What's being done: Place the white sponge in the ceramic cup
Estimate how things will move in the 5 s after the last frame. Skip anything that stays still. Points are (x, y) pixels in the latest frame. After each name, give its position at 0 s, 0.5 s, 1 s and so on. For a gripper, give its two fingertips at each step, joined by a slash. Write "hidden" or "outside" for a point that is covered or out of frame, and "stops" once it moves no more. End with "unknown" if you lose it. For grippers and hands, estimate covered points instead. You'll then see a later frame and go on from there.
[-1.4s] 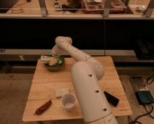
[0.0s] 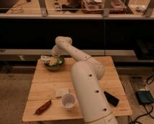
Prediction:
robot's right gripper: (52, 53)/(51, 64) (52, 53)/(51, 64) (52, 53)/(51, 64) (52, 54)/(51, 65) (52, 62)/(53, 74) (51, 68)/(52, 82) (51, 70)/(52, 84) (55, 77)/(55, 91) (58, 80)/(57, 93) (57, 84)/(56, 98) (58, 86)/(57, 100)

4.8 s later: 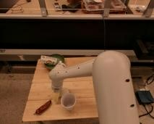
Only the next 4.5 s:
white sponge: (62, 93) (62, 93) (61, 92) (59, 83) (57, 86) (63, 94) (68, 98) (71, 100) (70, 102) (69, 102)
robot's right gripper: (56, 86)/(56, 100) (60, 88)/(59, 97) (58, 92)/(58, 93) (56, 83)/(56, 85) (53, 87)/(53, 88) (59, 95)/(59, 96) (63, 100)/(63, 101) (67, 98)/(66, 104) (68, 92)/(64, 110) (67, 91)/(63, 111)

